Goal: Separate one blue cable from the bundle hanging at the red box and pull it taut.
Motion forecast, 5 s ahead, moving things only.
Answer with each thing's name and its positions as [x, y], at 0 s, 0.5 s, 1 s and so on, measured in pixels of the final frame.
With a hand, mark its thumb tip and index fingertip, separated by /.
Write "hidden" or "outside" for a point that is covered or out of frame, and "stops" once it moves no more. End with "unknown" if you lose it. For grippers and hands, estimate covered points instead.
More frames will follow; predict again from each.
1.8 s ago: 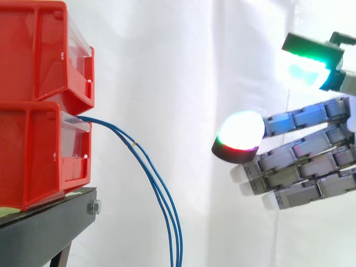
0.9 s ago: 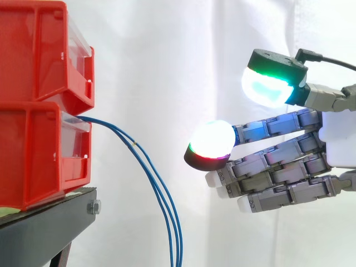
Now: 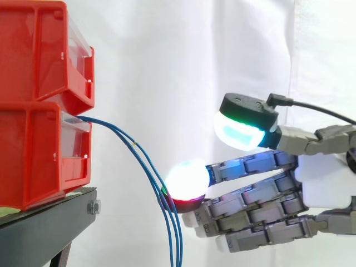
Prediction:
blue cable with yellow mark: [157, 175] [157, 175] [157, 175] [157, 175] [160, 173] [172, 161] [187, 142] [191, 128] [196, 120] [199, 117] [199, 118]
plain blue cable: [154, 180] [154, 180] [154, 180] [154, 180] [157, 177] [171, 165] [186, 146] [190, 134] [195, 127] stops
plain blue cable: [151, 181] [151, 181] [151, 181] [151, 181] [155, 178] [170, 166] [185, 144] [180, 141] [159, 164] [151, 174] [152, 174]
five-fingered robot hand: [221, 131]/[175, 178] [213, 122]/[165, 167] [187, 144]/[138, 189] [168, 156]/[120, 201] [162, 149]/[120, 188] [164, 129]/[134, 161] [167, 109]/[148, 137] [164, 103]/[153, 122] [168, 93]/[164, 116] [171, 92]/[169, 113] [173, 97]/[171, 113]

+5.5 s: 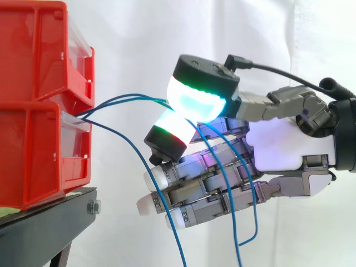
blue cable with yellow mark: [200, 118] [205, 114] [205, 113] [206, 113] [208, 112] [210, 111] [208, 115] [202, 123] stops
plain blue cable: [194, 126] [152, 158] [154, 157] [154, 157] [154, 157] [154, 157] [152, 158] [150, 159] stops
five-fingered robot hand: [175, 101]/[172, 113] [177, 106]/[175, 110] [174, 90]/[176, 109] [174, 80]/[176, 108] [172, 81]/[178, 108] [171, 82]/[180, 108] [170, 85]/[176, 110] [170, 88]/[168, 112] [171, 84]/[168, 114] [172, 87]/[169, 115] [171, 101]/[170, 115]

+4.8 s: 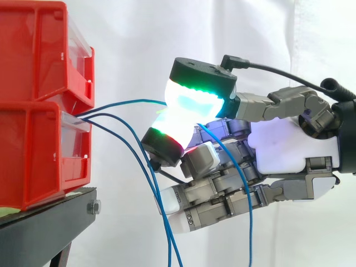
blue cable with yellow mark: [200, 125] [201, 124] [201, 124] [203, 126] [205, 128] [208, 136] [203, 172] [196, 172] stops
five-fingered robot hand: [171, 102]/[170, 115] [170, 99]/[170, 115] [171, 83]/[170, 115] [170, 88]/[171, 116] [169, 98]/[172, 119] [170, 107]/[175, 126] [196, 161]/[194, 178] [197, 166]/[190, 183] [195, 164]/[187, 180] stops

